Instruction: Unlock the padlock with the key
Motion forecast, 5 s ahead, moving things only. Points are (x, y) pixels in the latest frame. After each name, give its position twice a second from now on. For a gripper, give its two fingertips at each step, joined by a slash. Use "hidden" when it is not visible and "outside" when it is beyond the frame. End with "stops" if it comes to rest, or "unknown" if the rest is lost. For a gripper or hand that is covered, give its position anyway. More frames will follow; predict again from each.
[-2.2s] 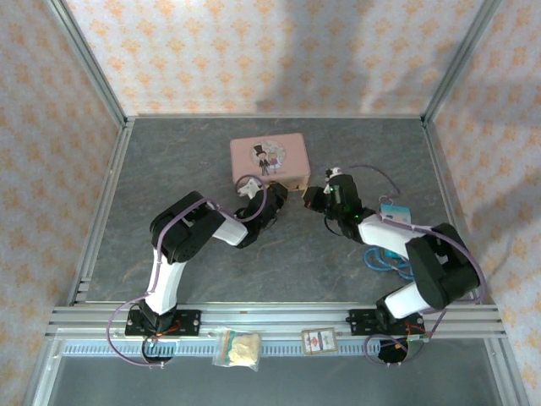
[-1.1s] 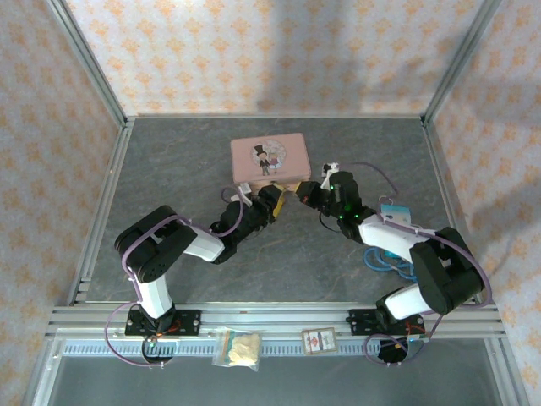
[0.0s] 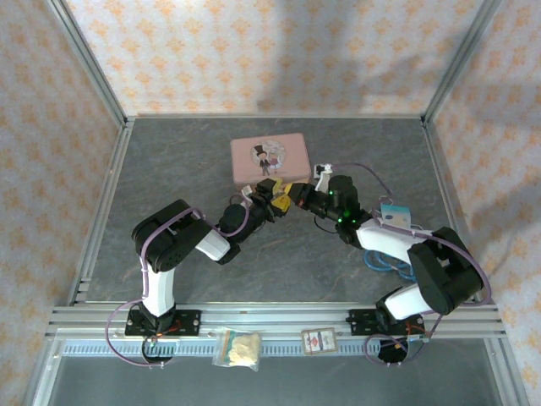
robot's left gripper: (288, 193)/(281, 180) (286, 192)/(284, 187) (283, 188)/(283, 188) (279, 176)/(279, 176) (274, 178)/(274, 178) (277, 176)/(277, 176) (282, 179)/(282, 179) (271, 183)/(279, 179) (254, 203)/(263, 194) (272, 204)/(283, 196) (277, 195)/(286, 190)
robot's right gripper: (287, 188)/(287, 188) (287, 189)/(287, 189) (287, 189)/(287, 189) (288, 186)/(294, 189) (285, 191)/(287, 193) (280, 194)/(281, 196) (280, 193)/(280, 194) (280, 194)/(280, 194) (291, 193)/(291, 193) (304, 198)/(304, 198) (308, 199)/(308, 199)

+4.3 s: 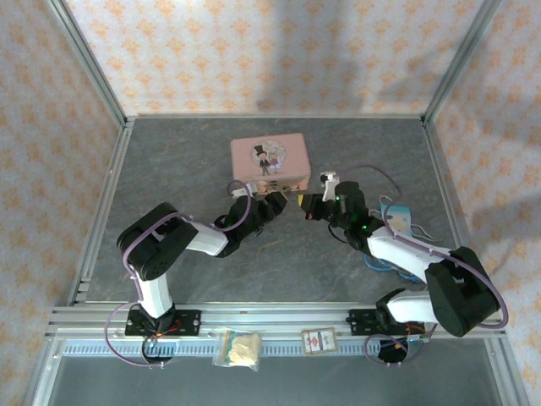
pink tin case: (270, 162) (270, 162) (270, 162) (272, 162) (276, 163) (283, 171) stops
small brass padlock: (279, 189) hidden hidden hidden hidden (287, 201) (287, 201) (287, 201) (287, 202) (288, 202) (289, 198)
robot's left gripper: (273, 204)/(283, 196) (275, 199)/(286, 192) (279, 192)/(283, 190) (278, 194)/(279, 193) (279, 190)/(279, 190) (284, 195)/(284, 194) stops
robot's right gripper: (302, 197)/(302, 197) (306, 198)/(306, 198) (309, 200)/(309, 200) (308, 211)/(308, 211) (299, 213)/(299, 213) (299, 207)/(299, 207) (299, 208)/(299, 208) (297, 209)/(297, 209) (296, 210)/(296, 210) (294, 207)/(294, 207) (293, 207)/(293, 207)

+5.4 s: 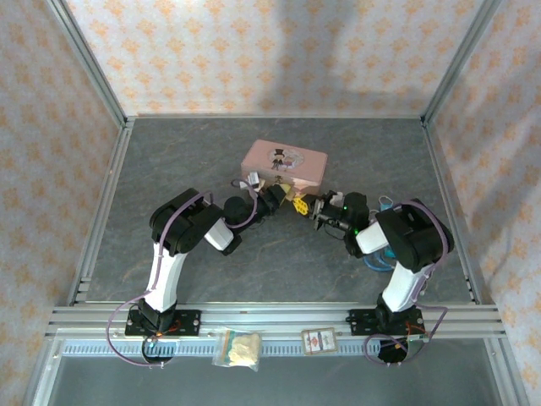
small brass padlock: (290, 195) (289, 192) (288, 190) (284, 196) (281, 202) (281, 206) (282, 205) (282, 205) (280, 204) stops
small metal key: (296, 200) (294, 198) (292, 196) (290, 200) (287, 205) (287, 210) stops
robot's left gripper: (290, 188)/(290, 188) (289, 184)/(290, 184) (290, 193)/(292, 188) (273, 194)/(275, 186) (277, 200)/(278, 190) (268, 205)/(273, 195) (276, 210)/(282, 200) (282, 204)/(282, 203) (280, 203)/(280, 203) (276, 200)/(276, 200) (276, 198)/(276, 198)
robot's right gripper: (294, 200)/(294, 200) (293, 196)/(293, 196) (290, 194)/(290, 194) (289, 200)/(289, 200) (288, 207)/(288, 207) (289, 214)/(289, 214) (288, 214)/(288, 214) (287, 214)/(287, 214) (285, 211)/(285, 211) (281, 208)/(281, 208) (284, 202)/(283, 209)

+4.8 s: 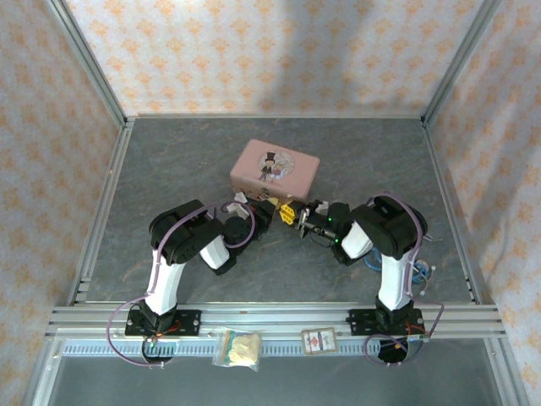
robot's right gripper: (282, 206)/(281, 209) (287, 200)/(289, 210) (291, 195)/(298, 197) (288, 213)/(296, 210) (287, 214)/(294, 211) (283, 215)/(291, 211) (280, 215)/(287, 212) (283, 216)/(289, 212) (283, 213)/(288, 209) (284, 212)/(284, 212) (282, 212)/(282, 212)

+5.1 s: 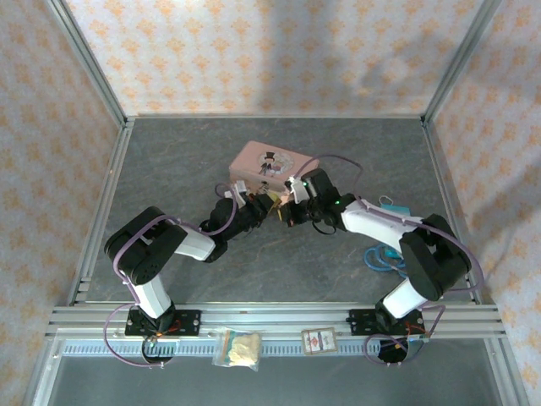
pink tin case: (272, 173) (272, 173) (271, 174) (271, 174) (271, 174) (271, 173) (271, 173) (269, 173) (265, 173) (260, 173) (257, 177)
robot's right gripper: (281, 213)/(281, 213) (287, 208)/(295, 205) (277, 201)/(286, 197) (274, 211)/(283, 207) (281, 220)/(290, 215) (279, 219)/(288, 214) (276, 215)/(282, 211) (276, 212)/(276, 212) (272, 212)/(272, 212) (270, 208)/(275, 209) (280, 198)/(290, 199)

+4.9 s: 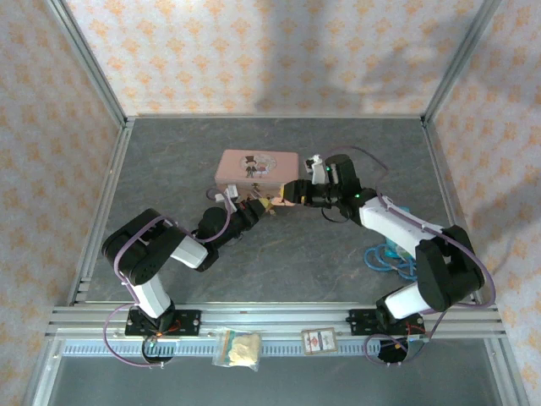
small brass padlock: (267, 204) (267, 212) (266, 220) hidden hidden hidden hidden hidden hidden (246, 205) (246, 205)
small metal key: (272, 211) (273, 221) (273, 231) hidden hidden hidden hidden hidden hidden hidden hidden
robot's left gripper: (267, 201)/(267, 201) (268, 208)/(268, 208) (271, 225)/(271, 225) (253, 228)/(262, 219) (224, 208)/(233, 197) (216, 210)/(224, 198) (213, 208)/(221, 196) (216, 204)/(222, 193) (227, 202)/(232, 195) (238, 212)/(241, 205) (246, 203)/(246, 203)
robot's right gripper: (282, 192)/(292, 194) (283, 208)/(293, 211) (285, 203)/(295, 207) (283, 206)/(294, 208) (253, 220)/(266, 215) (262, 233)/(275, 224) (263, 231)/(272, 224) (266, 225)/(268, 223) (256, 217)/(257, 216) stops

